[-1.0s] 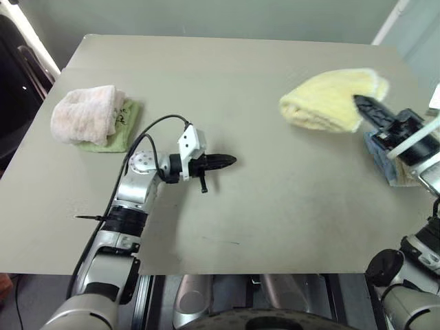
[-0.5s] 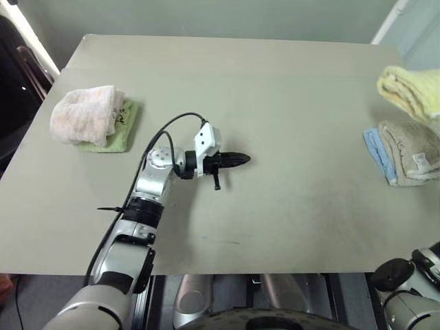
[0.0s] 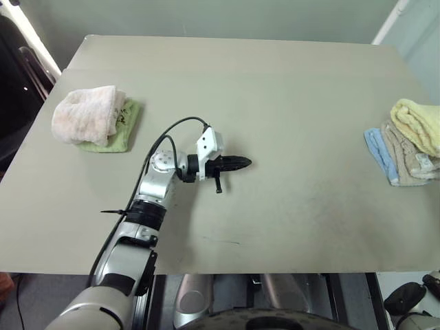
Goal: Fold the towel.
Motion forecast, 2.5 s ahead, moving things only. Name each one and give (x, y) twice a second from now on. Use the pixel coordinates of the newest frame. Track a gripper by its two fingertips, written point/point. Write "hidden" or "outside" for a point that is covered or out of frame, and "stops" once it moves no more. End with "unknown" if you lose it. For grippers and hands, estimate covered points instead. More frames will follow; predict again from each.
left gripper: (252, 161)/(252, 162) (252, 160)/(252, 162) (253, 159)/(253, 161) (250, 148)/(250, 149) (236, 138)/(241, 160) (206, 143)/(216, 169)
right gripper: outside outside outside outside (340, 149)/(365, 129) (296, 157)/(315, 132)

